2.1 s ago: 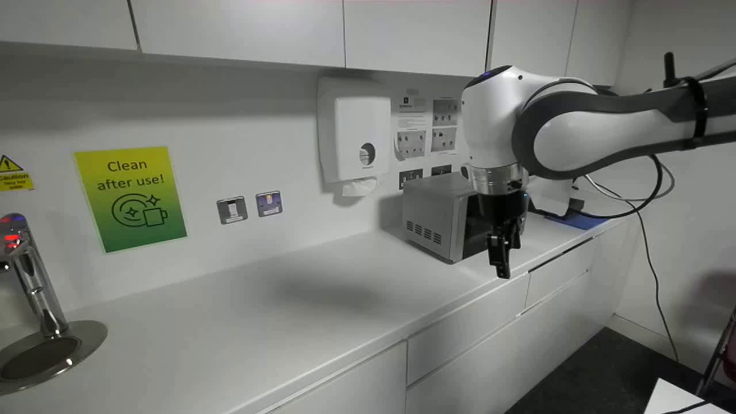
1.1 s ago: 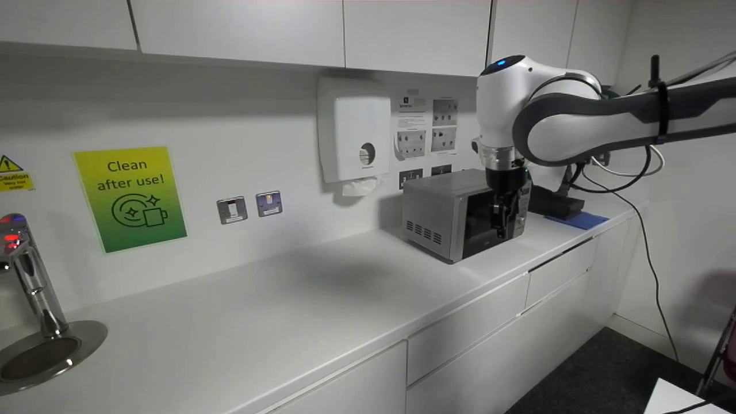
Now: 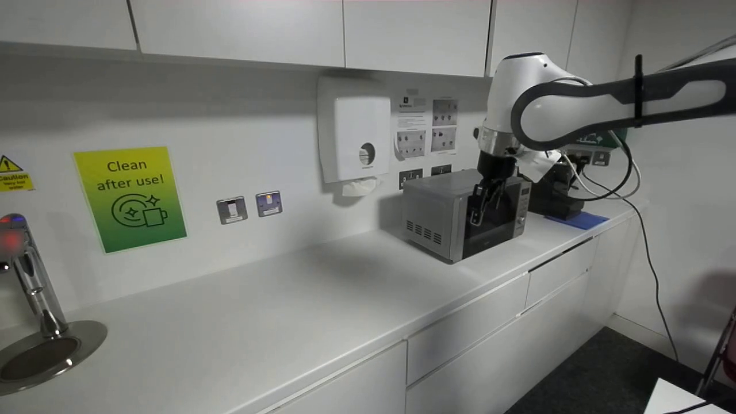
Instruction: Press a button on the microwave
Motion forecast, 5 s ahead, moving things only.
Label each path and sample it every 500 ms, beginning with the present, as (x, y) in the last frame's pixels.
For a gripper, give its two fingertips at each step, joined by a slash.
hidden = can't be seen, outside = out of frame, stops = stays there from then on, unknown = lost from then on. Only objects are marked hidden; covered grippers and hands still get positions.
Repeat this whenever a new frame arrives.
gripper: (490, 209)/(475, 224) (495, 197)/(475, 197) (510, 175)/(488, 163) (509, 176)/(486, 164) (515, 174)/(493, 161) (539, 151)/(523, 129) (528, 168)/(513, 147) (511, 169)/(500, 150) (510, 167)/(500, 147) (509, 167)/(500, 146) (524, 149)/(524, 125)

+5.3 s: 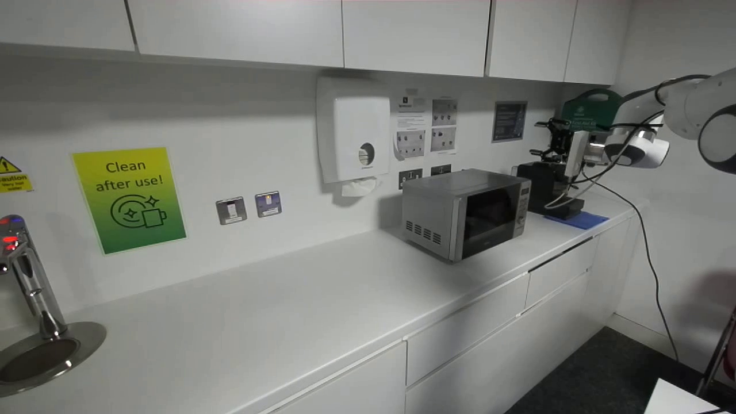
gripper: (530, 152)/(534, 128) (531, 178)/(533, 155) (538, 185)/(540, 162) (541, 189)/(544, 167) (532, 198)/(535, 176) (533, 198)/(535, 176) (533, 197)/(536, 175) (544, 198)/(554, 178) (543, 216)/(552, 196) (540, 219)/(544, 207) (539, 211)/(539, 211)

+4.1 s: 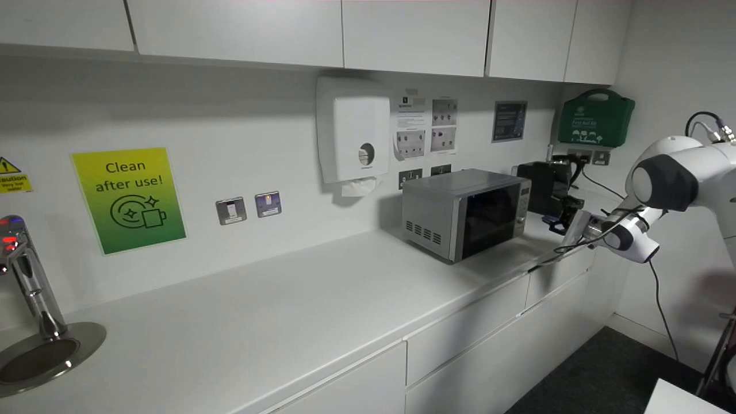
gripper: (542, 219)/(551, 199) (540, 217)/(543, 208) (537, 210)/(537, 210) (532, 200)/(532, 200) (531, 202)/(531, 202) (527, 203)/(527, 203) stops

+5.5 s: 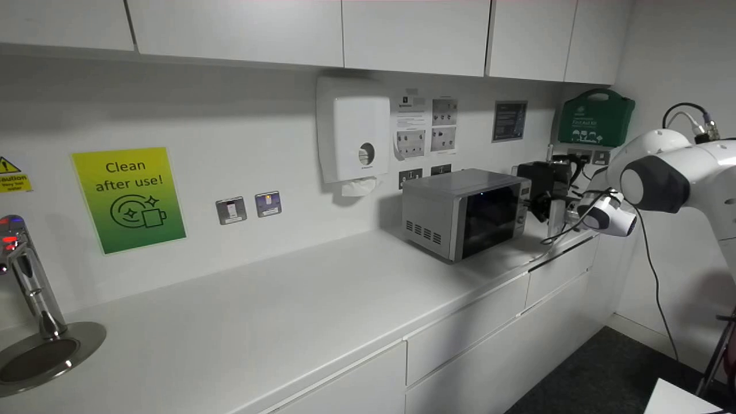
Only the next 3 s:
gripper: (522, 204)/(522, 204) (521, 205)/(521, 205) (521, 204)/(521, 204) (524, 206)/(524, 206) (552, 228)/(552, 228) (608, 246)/(608, 246) (617, 255)/(617, 255)

